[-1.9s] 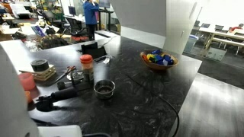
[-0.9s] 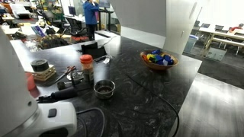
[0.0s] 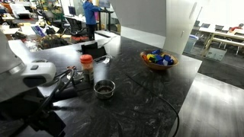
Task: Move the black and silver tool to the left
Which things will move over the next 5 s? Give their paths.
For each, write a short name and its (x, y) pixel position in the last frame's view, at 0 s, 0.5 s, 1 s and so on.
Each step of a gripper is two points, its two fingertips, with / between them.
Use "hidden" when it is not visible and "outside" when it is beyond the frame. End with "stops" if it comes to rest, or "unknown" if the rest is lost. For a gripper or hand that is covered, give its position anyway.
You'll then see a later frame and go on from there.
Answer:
gripper: (61, 135)/(40, 129) (58, 122)/(38, 119) (57, 122)/(37, 118) (53, 109)/(38, 100) (56, 99)/(47, 87) (56, 99)/(48, 87) (51, 98)/(45, 84) (54, 101)/(47, 88) (57, 103)/(51, 91) (58, 101)/(54, 94) (57, 100)/(55, 95)

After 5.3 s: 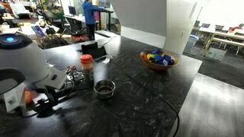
black and silver tool: (53, 98) (41, 89) (35, 71) (42, 59) (56, 54) (68, 49) (73, 50) (77, 50) (82, 52) (86, 55) (88, 59)
gripper: (56, 100)/(54, 95) (42, 92)/(39, 86) (32, 73)/(27, 68) (46, 56)/(40, 53) (60, 53)/(55, 51) (70, 51)/(66, 49) (79, 52)/(76, 50) (79, 53)/(75, 50) (86, 54)/(84, 51) (90, 58)/(89, 54) (89, 59)/(88, 55)

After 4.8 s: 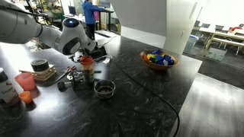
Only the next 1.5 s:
black and silver tool: (88, 57) (88, 61) (89, 64) (89, 64)

